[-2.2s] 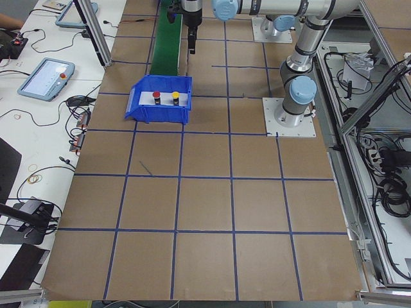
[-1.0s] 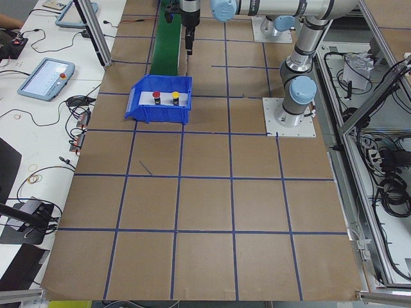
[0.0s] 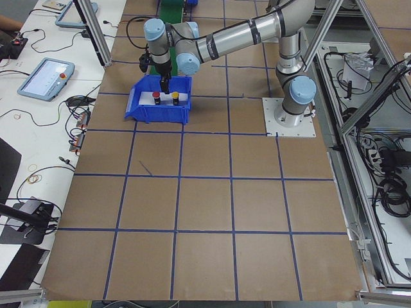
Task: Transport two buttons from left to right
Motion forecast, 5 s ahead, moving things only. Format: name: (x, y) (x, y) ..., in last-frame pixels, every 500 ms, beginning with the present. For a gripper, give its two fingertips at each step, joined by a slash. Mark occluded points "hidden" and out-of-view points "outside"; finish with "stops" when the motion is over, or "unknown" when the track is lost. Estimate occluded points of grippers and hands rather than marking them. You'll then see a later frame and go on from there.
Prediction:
yellow push button: (175, 98) (175, 98) (175, 98) (175, 98) (174, 92) (171, 77) (168, 68) (163, 64) (159, 67) stops
robot's left gripper: (167, 93)/(169, 80) (173, 101)/(175, 88) (175, 105)/(175, 92) (176, 104)/(176, 95) (174, 99)/(174, 94) (170, 86)/(171, 81) (170, 68)/(170, 63) (163, 67)/(163, 62) (159, 69)/(159, 64) (162, 71)/(162, 67) (163, 72)/(164, 63)

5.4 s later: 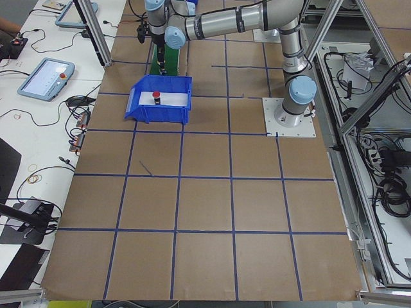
yellow push button: (162, 67) hidden hidden hidden hidden hidden hidden (164, 58) (164, 57) stops
red push button: (157, 98) (157, 98) (157, 98) (157, 98) (157, 98) (157, 90) (158, 81) (159, 70) (163, 57) (163, 55) (162, 59)
robot's left gripper: (162, 65)/(163, 52) (155, 81)/(157, 67) (157, 99)/(160, 85) (159, 105)/(161, 91) (155, 104)/(157, 92) (155, 102)/(157, 95) (154, 94)/(155, 88) (160, 68)/(160, 63) (165, 58)/(166, 53) (162, 61)/(163, 56) (158, 64)/(159, 59)

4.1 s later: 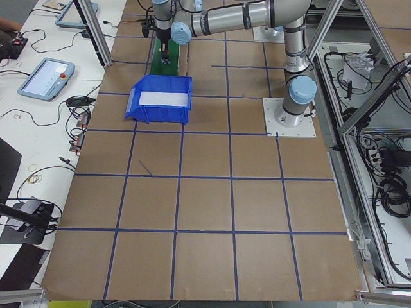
yellow push button: (164, 56) (164, 55) (164, 53) (164, 52) hidden hidden hidden hidden (165, 44) stops
red push button: (164, 53) (163, 56) (161, 60) (160, 63) (160, 64) (161, 65) (161, 66) (161, 64) (162, 62) stops
robot's left gripper: (165, 59)/(165, 54) (161, 62)/(161, 57) (158, 65)/(159, 60) (159, 66)/(159, 61) (158, 66)/(158, 61) (160, 69)/(160, 64) (160, 70)/(162, 61) (166, 64)/(168, 52) (186, 57)/(185, 44) (194, 54)/(192, 41) (195, 58)/(194, 46)

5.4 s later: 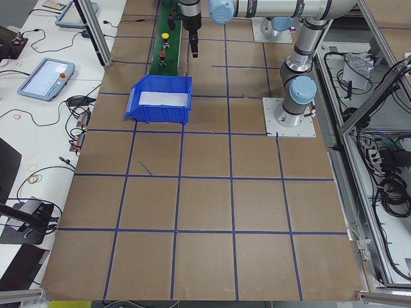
yellow push button: (166, 40) (166, 39) (166, 38) (166, 37) (166, 35) (167, 33) (167, 32) (167, 31) (167, 30) stops
red push button: (162, 58) (163, 56) (163, 55) (163, 53) (163, 52) (164, 51) (164, 49) (164, 48) (164, 47) stops

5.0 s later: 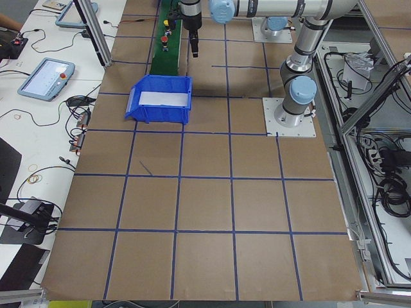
yellow push button: (168, 27) (168, 26) (168, 25) (168, 23) (168, 22) (168, 20) (168, 19) (168, 17) (168, 16) stops
red push button: (164, 44) (165, 42) (165, 40) (165, 39) (165, 37) (166, 36) (166, 35) (166, 33) (166, 32) stops

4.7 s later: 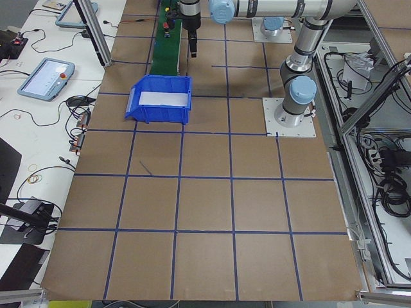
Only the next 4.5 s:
yellow push button: (168, 14) (169, 13) (169, 12) (169, 10) (169, 9) (170, 8) (170, 7) (170, 6) stops
red push button: (166, 30) (166, 29) (167, 27) (167, 26) (167, 25) (167, 23) (168, 22) (168, 20) stops

